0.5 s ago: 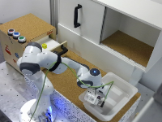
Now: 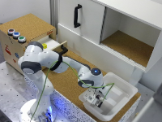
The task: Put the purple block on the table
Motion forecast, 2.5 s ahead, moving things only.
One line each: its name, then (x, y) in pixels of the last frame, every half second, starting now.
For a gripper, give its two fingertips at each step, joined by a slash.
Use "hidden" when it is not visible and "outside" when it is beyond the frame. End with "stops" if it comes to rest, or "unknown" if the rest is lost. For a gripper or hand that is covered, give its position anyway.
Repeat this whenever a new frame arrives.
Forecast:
purple block: (98, 104) (96, 91) (93, 77) (83, 73) (78, 76) (78, 76)
gripper: (101, 96)/(98, 94) (102, 81)/(99, 79) (92, 70)/(89, 68) (84, 68)/(81, 66) (80, 71)/(77, 69) (80, 71)/(78, 69)

